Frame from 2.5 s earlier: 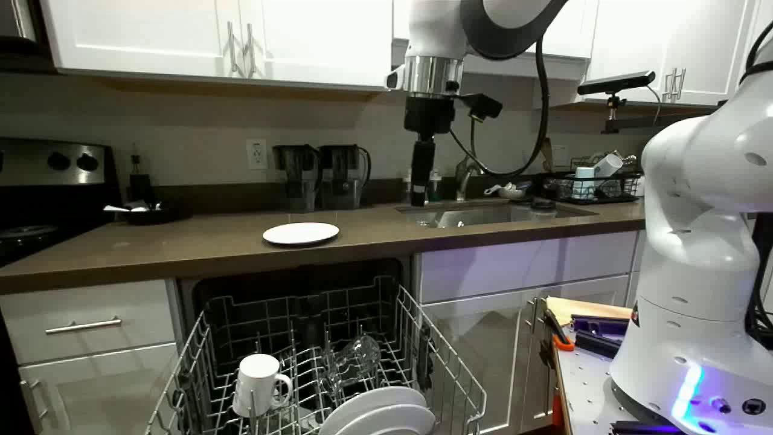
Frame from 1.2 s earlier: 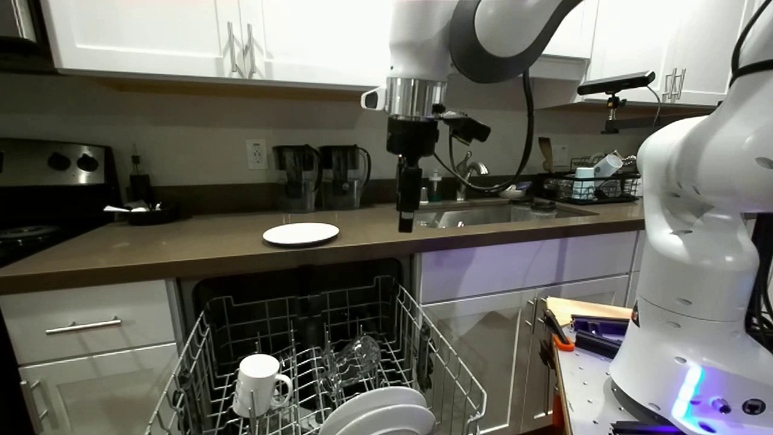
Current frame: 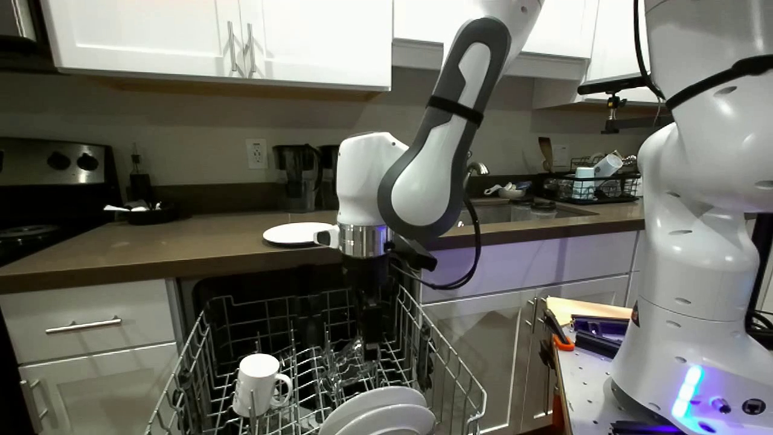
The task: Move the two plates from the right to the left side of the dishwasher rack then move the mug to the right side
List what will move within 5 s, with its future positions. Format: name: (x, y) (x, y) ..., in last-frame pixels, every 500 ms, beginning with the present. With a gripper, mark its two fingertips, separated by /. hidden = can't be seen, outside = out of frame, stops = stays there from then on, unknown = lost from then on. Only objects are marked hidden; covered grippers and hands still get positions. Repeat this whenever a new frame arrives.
white plate: (372, 434) (372, 434) (372, 434) (372, 434) (372, 434) (372, 433) (370, 423) (361, 394) (349, 365) (315, 346) (283, 354)
gripper: (362, 328)/(370, 357) (361, 338)/(371, 367) (356, 353)/(365, 385) (368, 375)/(377, 407) (369, 381)/(378, 413) (368, 398)/(376, 427) (366, 409)/(369, 421) (360, 377)/(361, 380) (345, 346)/(347, 348) (311, 325)/(313, 328) (280, 333)/(282, 337)

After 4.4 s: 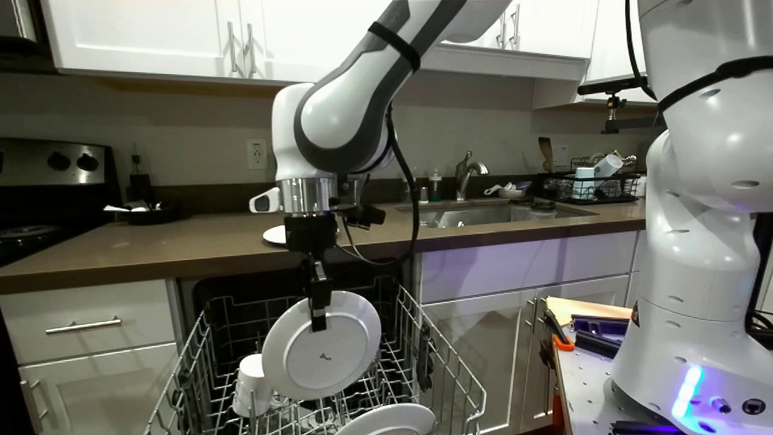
white plate: (321, 346) (288, 349) (266, 380) (255, 399) (254, 401) (256, 396) (258, 390) (259, 388) (260, 388) (261, 395) (263, 411)
gripper: (319, 327)/(320, 330) (286, 328)/(288, 332) (258, 364)/(258, 369) (250, 387)/(250, 392) (245, 390)/(245, 396) (244, 389)/(244, 395) (248, 383)/(248, 388) (253, 371)/(253, 375) (250, 373)/(250, 378) (247, 374)/(246, 379) (251, 396)/(249, 402)

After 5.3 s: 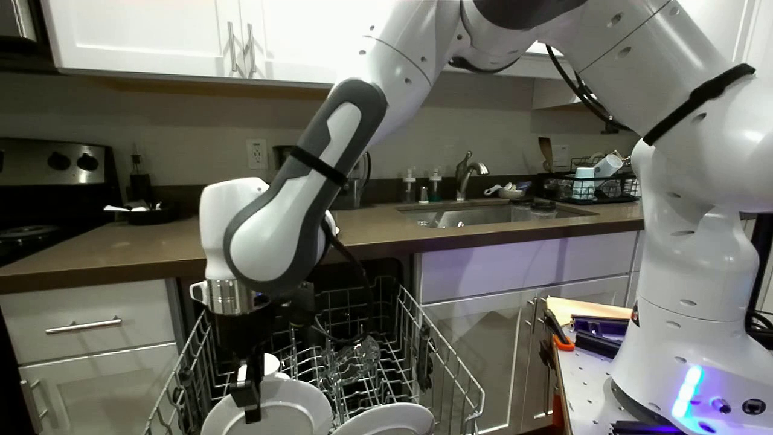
white plate: (378, 434) (378, 434) (378, 434) (378, 434) (378, 434) (378, 434) (378, 434) (379, 434) (378, 434) (376, 426) (375, 404)
gripper: (255, 412)/(254, 418) (263, 407)/(260, 425) (272, 345)/(270, 376) (328, 342)/(335, 375) (364, 363)/(379, 401) (375, 370)/(390, 408) (377, 394)/(392, 434) (369, 414)/outside (374, 434)/outside (376, 408)/(377, 412) (373, 376)/(375, 379)

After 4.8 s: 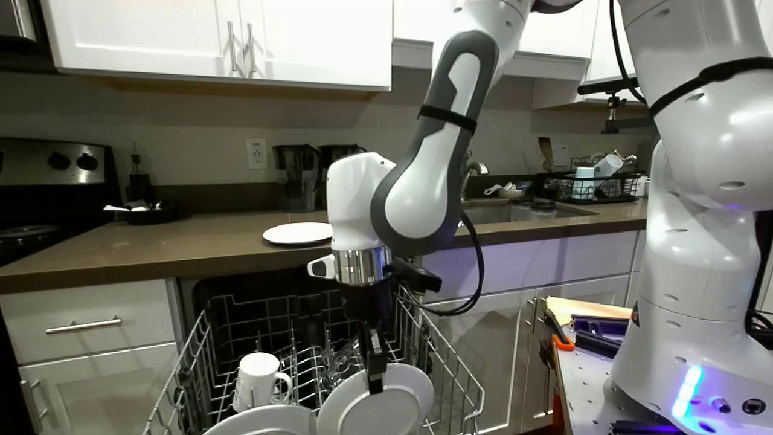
white plate: (376, 412) (373, 392) (367, 378) (358, 376) (342, 379) (324, 386) (307, 399) (291, 412) (273, 412) (272, 423) (267, 422)
gripper: (375, 389)/(376, 392) (372, 367)/(373, 370) (368, 354)/(369, 357) (359, 350)/(361, 353) (347, 350)/(349, 353) (327, 357)/(329, 360) (313, 376)/(314, 378) (295, 387)/(296, 390) (278, 386)/(279, 389) (274, 398)/(276, 401) (271, 401)/(273, 404)

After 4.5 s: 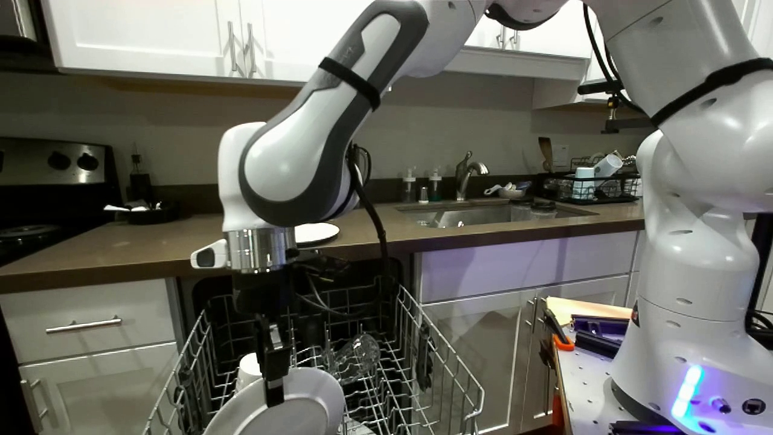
white plate: (272, 424) (266, 422) (261, 419) (256, 411) (250, 402) (245, 394) (251, 399) (260, 409) (266, 421) (268, 432) (268, 434)
gripper: (274, 399)/(275, 402) (271, 400)/(272, 404) (264, 393)/(265, 396) (245, 356)/(246, 359) (244, 354)/(245, 357) (250, 364)/(250, 367) (256, 369)/(257, 372) (263, 381)/(264, 384) (268, 394)/(269, 397) (265, 406)/(265, 410) (273, 416)/(273, 420)

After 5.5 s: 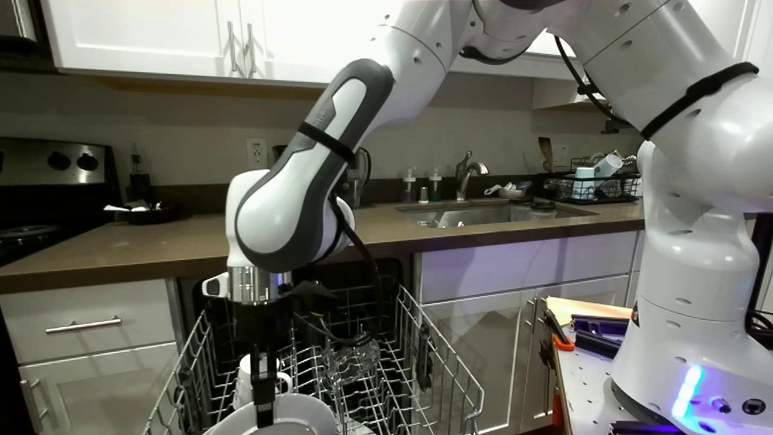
gripper: (266, 421)/(266, 424) (251, 419)/(251, 421) (245, 396)/(244, 414) (256, 317)/(253, 346) (286, 296)/(280, 324) (299, 325)/(288, 355) (291, 342)/(276, 371) (288, 344)/(273, 373) (278, 328)/(260, 354) (285, 340)/(268, 362) (292, 362)/(282, 376)

